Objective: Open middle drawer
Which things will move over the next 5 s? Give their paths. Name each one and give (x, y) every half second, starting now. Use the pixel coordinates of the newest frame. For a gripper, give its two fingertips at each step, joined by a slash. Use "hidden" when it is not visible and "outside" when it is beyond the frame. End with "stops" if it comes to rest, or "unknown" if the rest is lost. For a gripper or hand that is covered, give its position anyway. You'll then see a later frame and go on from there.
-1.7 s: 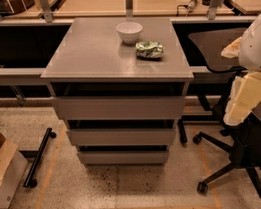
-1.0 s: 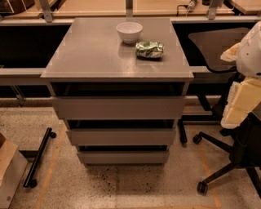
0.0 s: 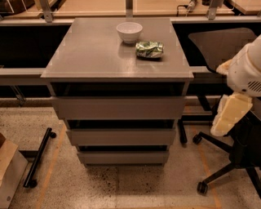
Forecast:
robot gripper: (217, 70)/(215, 133) (202, 84)/(200, 141) (187, 97)/(186, 148) (174, 103)/(173, 151) (168, 106)/(169, 152) (161, 110)/(165, 154) (158, 114)/(161, 156) (158, 117)/(160, 157) (156, 119)/(159, 158) (155, 122)/(158, 160) (156, 125)/(157, 160)

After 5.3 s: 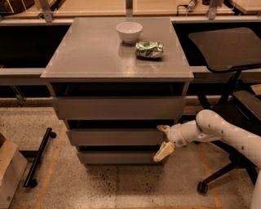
robot gripper: (157, 127)/(155, 160) (157, 128)/(155, 161) (156, 127)/(154, 159) (155, 123)/(153, 155) (154, 120)/(151, 151) (153, 123)/(150, 149) (152, 126)/(148, 147) (150, 133)/(149, 143) (150, 133)/(149, 143) (150, 130)/(148, 145) (156, 129)/(148, 156)

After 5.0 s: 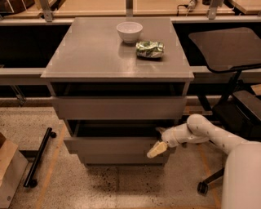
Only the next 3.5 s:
grey drawer: (120, 139) (120, 145) (120, 149) (120, 151) (120, 151) (120, 153) (120, 154) (120, 157)
robot gripper: (156, 129)/(148, 156) (159, 138)/(151, 164) (157, 149)/(149, 173) (156, 153)/(148, 174) (157, 156)/(149, 176) (160, 158)/(151, 179) (163, 160)/(154, 182) (164, 167)/(155, 190)

